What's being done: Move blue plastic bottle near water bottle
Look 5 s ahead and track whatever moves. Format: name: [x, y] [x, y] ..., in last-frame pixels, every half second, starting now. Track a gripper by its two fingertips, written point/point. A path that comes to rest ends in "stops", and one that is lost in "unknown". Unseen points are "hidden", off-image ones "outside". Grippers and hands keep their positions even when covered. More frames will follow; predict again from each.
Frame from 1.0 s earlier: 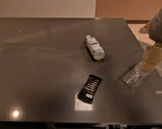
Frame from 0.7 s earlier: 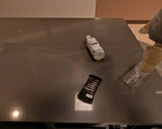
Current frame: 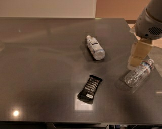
plastic bottle with blue and white label: [95, 48] [95, 48] [95, 48] [95, 48] [95, 48] [95, 48] [96, 47] [97, 45] [98, 45] [103, 45] [109, 45]
robot gripper: [131, 68]/[131, 31] [116, 62]/[126, 34] [103, 57]/[121, 37] [94, 54]/[116, 40] [90, 53]/[113, 42] [88, 53]/[112, 43] [90, 51]/[107, 44] [92, 50]/[103, 45] [94, 49]/[104, 44] [99, 49]/[110, 43] [105, 50]/[116, 43]

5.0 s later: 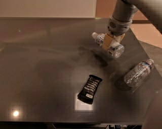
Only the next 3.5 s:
plastic bottle with blue and white label: [109, 45] [112, 48] [116, 50] [117, 53] [117, 56] [118, 58] [118, 59] [118, 60]
robot gripper: [105, 50]/[116, 43] [109, 52]/[119, 45] [113, 55]/[123, 48] [115, 59]/[124, 51] [116, 61]/[125, 53] [116, 63]/[126, 54] [114, 64]/[128, 53] [112, 65]/[131, 52]

